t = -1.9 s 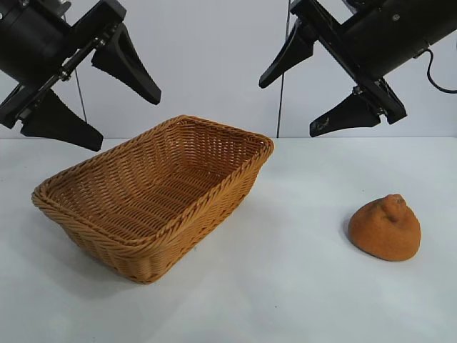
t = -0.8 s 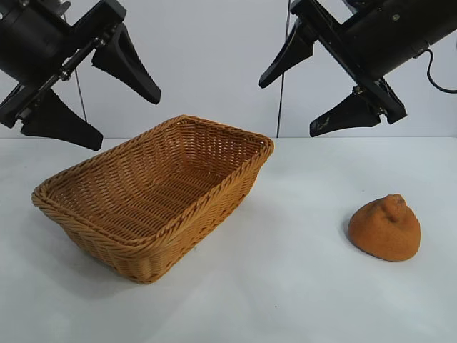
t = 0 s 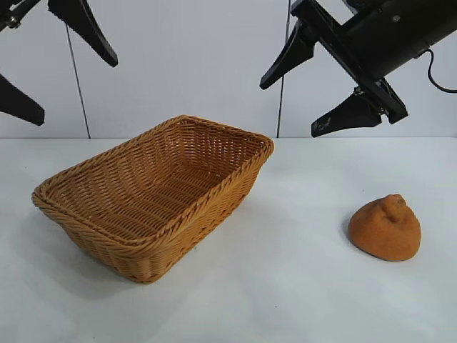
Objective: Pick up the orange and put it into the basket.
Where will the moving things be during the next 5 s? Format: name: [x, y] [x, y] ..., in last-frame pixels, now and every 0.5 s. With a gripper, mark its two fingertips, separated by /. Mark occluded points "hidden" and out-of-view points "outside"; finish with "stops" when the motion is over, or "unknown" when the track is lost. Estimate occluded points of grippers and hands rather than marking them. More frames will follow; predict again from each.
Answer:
brown wicker basket: [153, 198] [153, 198] [153, 198] [153, 198] [153, 199] [190, 175] [210, 172] [221, 176] [220, 209] [222, 214] [222, 214]
robot's left gripper: [57, 111]/[106, 76] [21, 159]/[76, 126] [43, 242]/[92, 204] [63, 255]/[105, 218] [79, 261]/[97, 247] [99, 220]/[105, 216] [108, 179]/[114, 177] [123, 182]/[130, 180] [123, 215]/[129, 214] [115, 223]/[144, 215] [101, 155]/[143, 147]

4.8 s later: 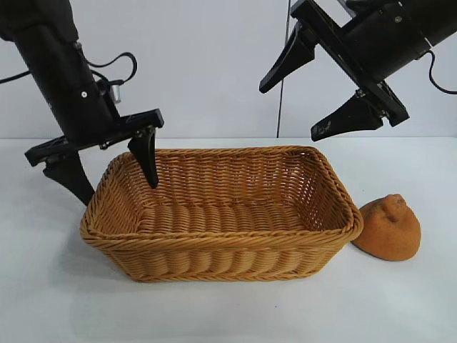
plush orange: [384, 228] [384, 228] [384, 228] [384, 228] [384, 228] [384, 228] [384, 228] [384, 228] [384, 228] [388, 220] [373, 165]
robot's left gripper: [109, 209]/[150, 197] [65, 106]/[106, 103] outside/[39, 103] outside outside stops
robot's right gripper: [273, 109]/[304, 138] [274, 111]/[306, 139] [275, 112]/[307, 140] [275, 113]/[307, 141] [275, 113]/[307, 141] [275, 114]/[307, 141] [291, 105]/[327, 127] [377, 116]/[421, 123] [388, 185]/[431, 194] [381, 234]/[405, 240] [393, 154]/[395, 155]

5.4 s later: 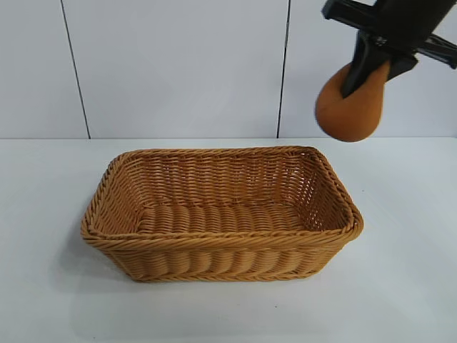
plush orange: [351, 101] [212, 102] [201, 191] [208, 206] [214, 212] stops
robot's right gripper: [346, 106]/[348, 107] [209, 101]/[211, 101] [199, 191]/[202, 191] [188, 207]/[225, 208] [214, 124]/[256, 120] [294, 88]/[334, 86] [406, 83]/[449, 85] [434, 110]/outside outside stops

